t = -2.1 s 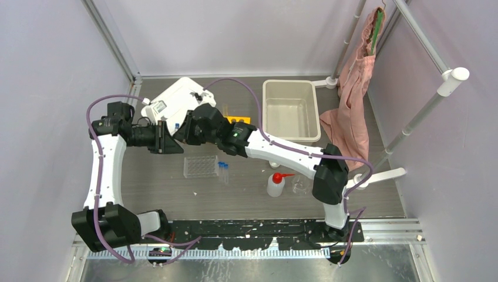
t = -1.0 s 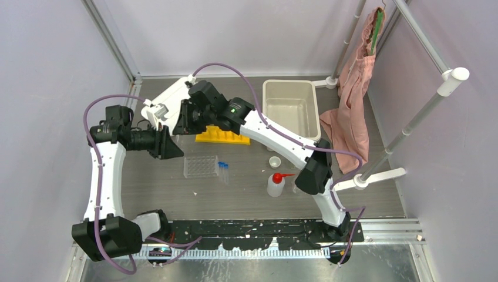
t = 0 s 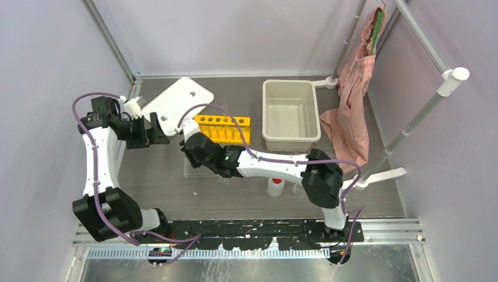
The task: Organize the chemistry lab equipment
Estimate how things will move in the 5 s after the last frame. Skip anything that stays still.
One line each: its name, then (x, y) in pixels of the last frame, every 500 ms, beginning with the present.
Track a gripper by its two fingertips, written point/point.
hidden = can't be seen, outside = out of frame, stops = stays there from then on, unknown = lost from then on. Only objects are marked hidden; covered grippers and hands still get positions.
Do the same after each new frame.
blue-capped test tube: (221, 171) hidden hidden hidden hidden hidden (221, 171) (221, 171) (224, 172) (223, 165) (205, 150)
robot's left gripper: (150, 145)/(169, 141) (148, 145)/(167, 141) (148, 145)/(167, 141) (149, 146)/(168, 142) (148, 146)/(167, 142) (148, 146)/(167, 142) (148, 146)/(167, 142) (148, 147)/(167, 142) (148, 147)/(167, 142) (149, 147)/(168, 143) (164, 145)/(177, 145)
robot's right gripper: (188, 153)/(191, 151) (183, 153)/(185, 151) (181, 152)/(184, 150) (183, 152)/(185, 151) (185, 156)/(187, 155) (184, 159)/(193, 153) (207, 154)/(215, 152) (224, 166)/(229, 165) (227, 168)/(232, 168) (232, 168)/(235, 168) (196, 132)/(199, 132)

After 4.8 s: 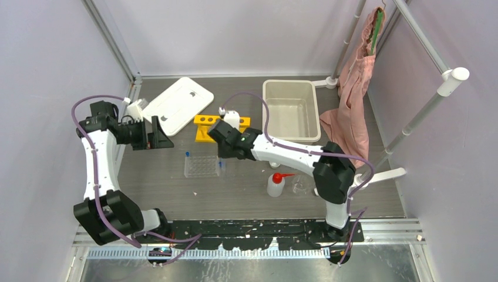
blue-capped test tube: (220, 157) (182, 140) (177, 140) (177, 140) (177, 142) (176, 144) (176, 145) (175, 144) (175, 143) (179, 151) (184, 162)
robot's left gripper: (157, 146)/(173, 144) (171, 146)/(179, 147) (176, 148)/(179, 149) (179, 150)/(179, 150) (179, 153)/(179, 153) (179, 157)/(180, 157) (179, 156)/(180, 157) (179, 155)/(180, 156) (175, 152)/(183, 157) (167, 149)/(182, 152) (151, 147)/(170, 145)
robot's right gripper: (221, 152)/(224, 152) (176, 129)/(180, 129) (173, 132)/(176, 132) (166, 131)/(177, 131) (171, 132)/(180, 132) (171, 133)/(178, 133) (173, 137)/(178, 137) (172, 139)/(177, 139) (174, 139)/(177, 139) (193, 140)/(196, 139) (186, 157)/(188, 155)

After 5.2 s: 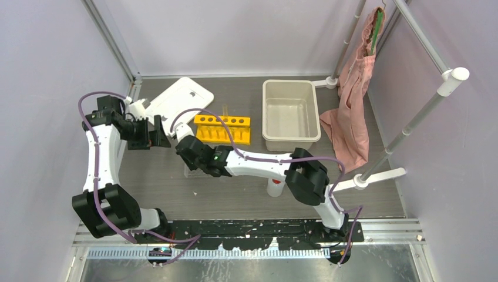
blue-capped test tube: (224, 173) (224, 173) (224, 173) (224, 173) (227, 173) (234, 173) (235, 173) (236, 172) (236, 172) (236, 172) (240, 169)
robot's right gripper: (187, 158)/(189, 157) (184, 161)/(186, 159) (182, 161)/(185, 159) (182, 160)/(185, 158) (184, 160)/(186, 158) (187, 163)/(189, 161) (186, 170)/(196, 161) (202, 156)/(213, 152) (236, 165)/(245, 163) (233, 168)/(241, 167) (238, 168)/(239, 168)

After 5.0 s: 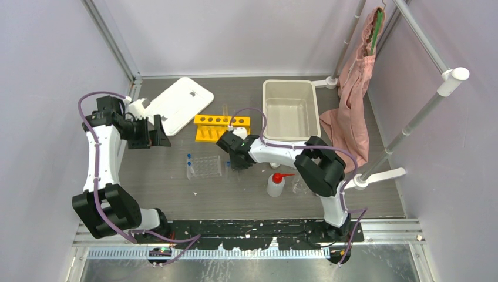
blue-capped test tube: (240, 169) (213, 137) (184, 136) (180, 134) (181, 138) (183, 143) (184, 145) (195, 148) (207, 160) (197, 165) (196, 165)
robot's left gripper: (151, 146)/(170, 144) (167, 142)/(181, 142) (177, 143)/(185, 145) (181, 148)/(183, 148) (182, 150)/(183, 150) (182, 154)/(183, 155) (182, 155)/(183, 156) (173, 149)/(186, 155) (163, 144)/(180, 145) (157, 144)/(174, 142) (156, 144)/(174, 142)
robot's right gripper: (239, 167)/(239, 167) (212, 131)/(213, 131) (182, 135)/(184, 135) (178, 133)/(180, 133) (174, 131)/(186, 132) (179, 135)/(190, 136) (181, 139)/(185, 139) (199, 140)/(202, 140) (203, 149)/(206, 147) (196, 158)/(199, 156) (195, 156)/(198, 154)

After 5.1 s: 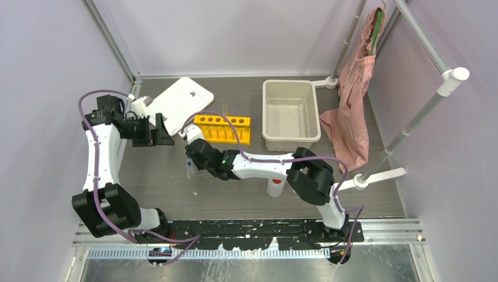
blue-capped test tube: hidden hidden hidden (229, 171) (229, 171) (230, 171) (227, 162) (204, 146) (184, 138) stops
robot's left gripper: (156, 144)/(174, 142) (156, 144)/(173, 142) (155, 144)/(173, 142) (155, 144)/(173, 142) (154, 144)/(172, 142) (154, 144)/(172, 142) (159, 142)/(175, 141) (177, 143)/(186, 146) (183, 146)/(186, 147) (184, 147)/(185, 147) (183, 151)/(184, 151)
robot's right gripper: (195, 157)/(198, 155) (196, 159)/(199, 157) (194, 164)/(207, 155) (199, 150)/(220, 143) (224, 165)/(233, 164) (227, 167)/(235, 166) (235, 160)/(238, 160) (198, 130)/(201, 131) (182, 130)/(185, 130) (179, 130)/(186, 131) (180, 129)/(192, 131)

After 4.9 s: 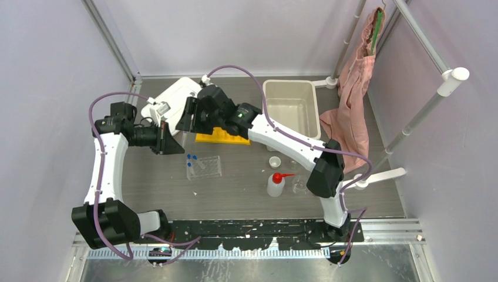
blue-capped test tube: (184, 138) (184, 143) (191, 150) (202, 158) (213, 166) (212, 167) hidden hidden (211, 165) stops
robot's left gripper: (184, 150)/(184, 150) (184, 152)/(184, 152) (179, 149)/(188, 157) (172, 147)/(187, 153) (167, 147)/(184, 149) (165, 147)/(183, 148) stops
robot's right gripper: (177, 128)/(190, 130) (179, 139)/(187, 139) (185, 140)/(188, 140) (212, 153)/(215, 151) (207, 157)/(210, 155) (207, 160)/(210, 158) (208, 162)/(211, 160) (207, 163)/(224, 154) (253, 163)/(273, 158) (276, 174)/(296, 170) (268, 179)/(281, 176)

